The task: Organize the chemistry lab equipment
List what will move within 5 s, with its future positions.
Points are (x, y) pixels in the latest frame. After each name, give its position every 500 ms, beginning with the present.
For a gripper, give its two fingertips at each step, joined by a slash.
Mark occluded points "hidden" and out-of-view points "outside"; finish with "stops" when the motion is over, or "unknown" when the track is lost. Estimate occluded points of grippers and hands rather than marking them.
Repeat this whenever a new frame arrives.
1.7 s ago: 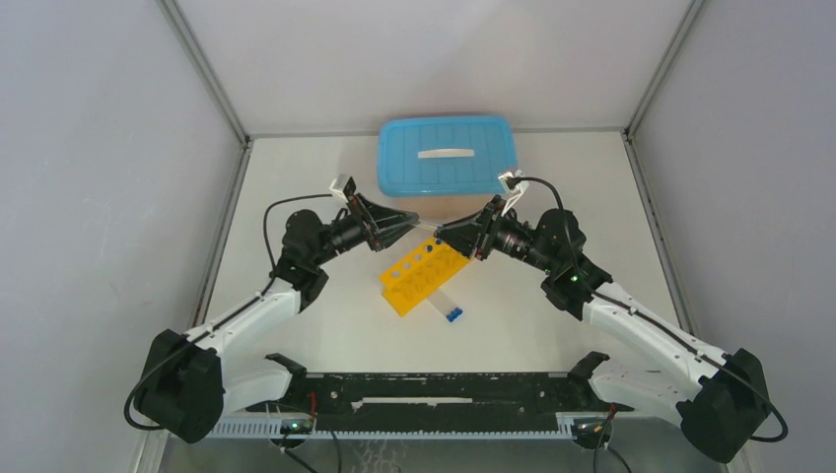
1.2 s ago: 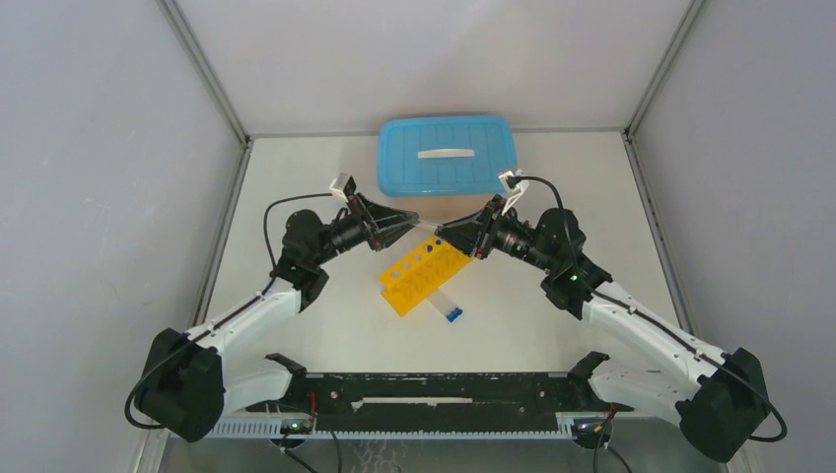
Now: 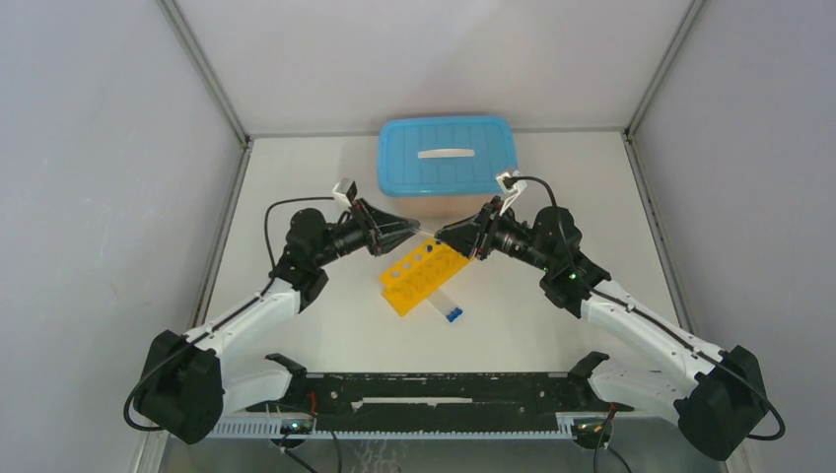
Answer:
blue-capped test tube: (428, 234) (428, 233) (428, 232) (428, 232) (428, 230) (428, 229) (439, 219) (470, 207) (515, 210) (526, 218) (528, 219)
robot's left gripper: (419, 225)/(419, 223) (419, 223)/(419, 221) (419, 223)/(419, 221) (419, 222)/(419, 220) (420, 221)/(419, 219) (420, 222)/(419, 217) (420, 229)/(419, 215) (397, 241)/(403, 229) (383, 249)/(392, 239) (379, 255)/(389, 245) (377, 258)/(388, 249)
robot's right gripper: (437, 233)/(442, 229) (437, 232)/(442, 229) (437, 232)/(441, 229) (436, 231)/(440, 229) (436, 231)/(439, 229) (437, 230)/(438, 229) (440, 230)/(441, 229) (482, 201)/(484, 200) (517, 212)/(520, 212) (528, 215)/(531, 215) (535, 214)/(538, 214)

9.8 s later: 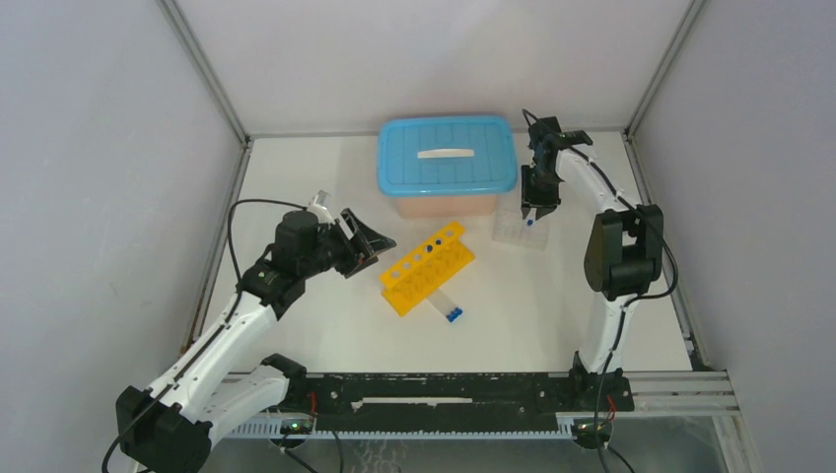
robot's left gripper: (378, 256)/(393, 242) (374, 259)/(390, 245) (355, 256)/(370, 243) (346, 268)/(362, 254) (339, 275)/(358, 260) (324, 272)/(343, 259) (319, 273)/(339, 259) (316, 270)/(336, 256) stops
robot's right gripper: (526, 217)/(537, 218) (535, 204)/(546, 205) (489, 225)/(501, 222) (445, 262)/(455, 257) (436, 286)/(446, 280) (441, 294)/(451, 289) (450, 299)/(460, 294) (451, 305)/(461, 299) (453, 303)/(464, 297) (454, 305)/(464, 300) (455, 304)/(457, 303)

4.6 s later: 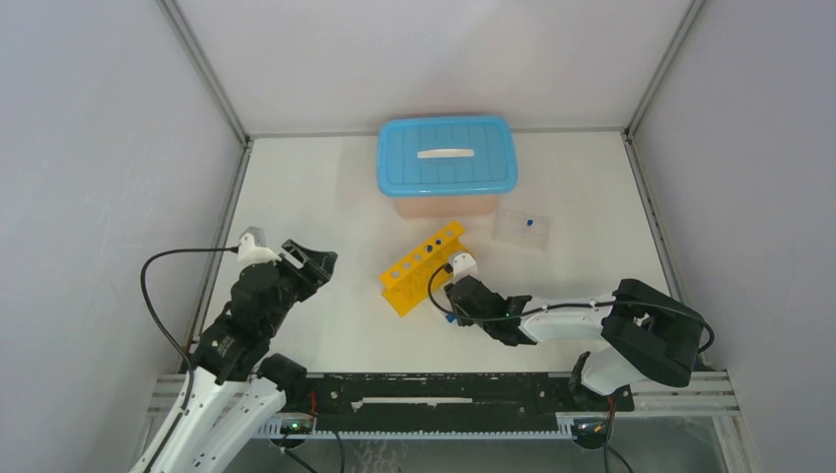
blue-capped test tube: (449, 302) (449, 302) (453, 303) (453, 298) (438, 292) (422, 293) (411, 294) stops
robot's left gripper: (315, 267)/(333, 253) (315, 266)/(334, 252) (317, 267)/(335, 252) (337, 266)/(355, 253) (379, 266)/(392, 256) (399, 273)/(408, 265) (403, 282)/(410, 275) (407, 285)/(410, 283) stops
robot's right gripper: (455, 305)/(463, 300) (455, 304)/(456, 303) (461, 310)/(462, 309) (467, 306)/(468, 305) (446, 295)/(446, 294) (433, 304)/(434, 303) (421, 302)/(421, 302) (415, 301)/(415, 300) (415, 300)/(416, 300) (416, 300)/(418, 298) (415, 297)/(420, 291)

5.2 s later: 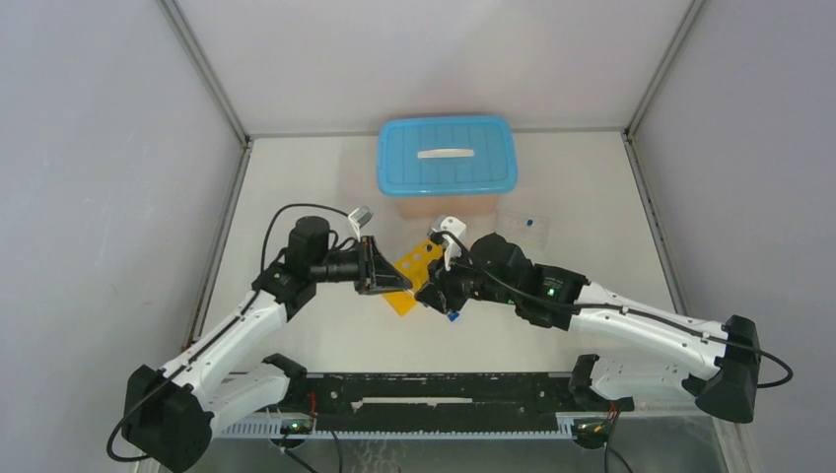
blue-capped test tube: (408, 290) (424, 267) (430, 249) (430, 246) (431, 244) (431, 243) (430, 247) (431, 247) (431, 246) (432, 246) (440, 239)
robot's left gripper: (411, 285)/(412, 284) (417, 260)/(418, 258) (420, 240)/(420, 239) stops
robot's right gripper: (417, 294)/(422, 288) (439, 266)/(446, 259) (445, 256)/(452, 250) (438, 255)/(445, 249) (441, 251)/(448, 245) (440, 255)/(450, 246) (437, 255)/(447, 246) (435, 251)/(444, 244) stops

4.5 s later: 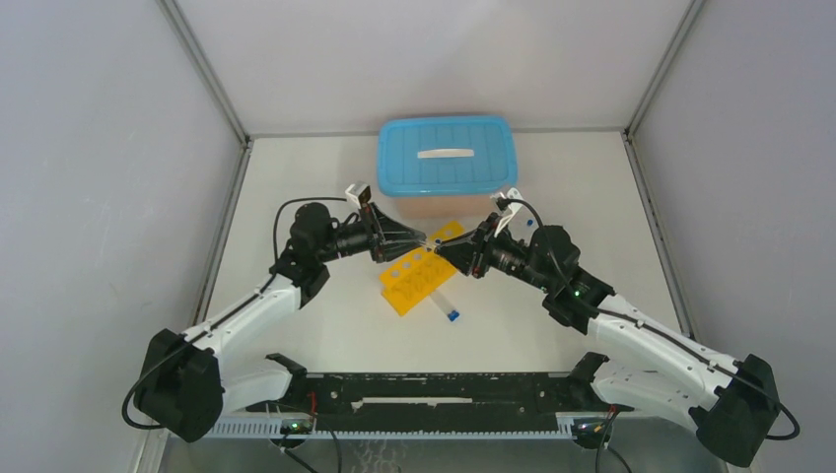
blue-capped test tube: (432, 246) (441, 239) (449, 232) (457, 225) (523, 210) (542, 211) (545, 219) (544, 223) stops
robot's left gripper: (426, 238)/(426, 236) (426, 238)/(426, 236) (427, 245)/(427, 228) (416, 245)/(423, 229) (393, 260)/(406, 249) (385, 263)/(399, 254) (383, 256)/(399, 248) stops
robot's right gripper: (436, 247)/(440, 244) (437, 247)/(439, 245) (441, 245)/(443, 243) (467, 230)/(469, 229) (532, 200)/(535, 200) (550, 211)/(552, 211) (551, 220)/(553, 220) (546, 224)/(549, 225) stops

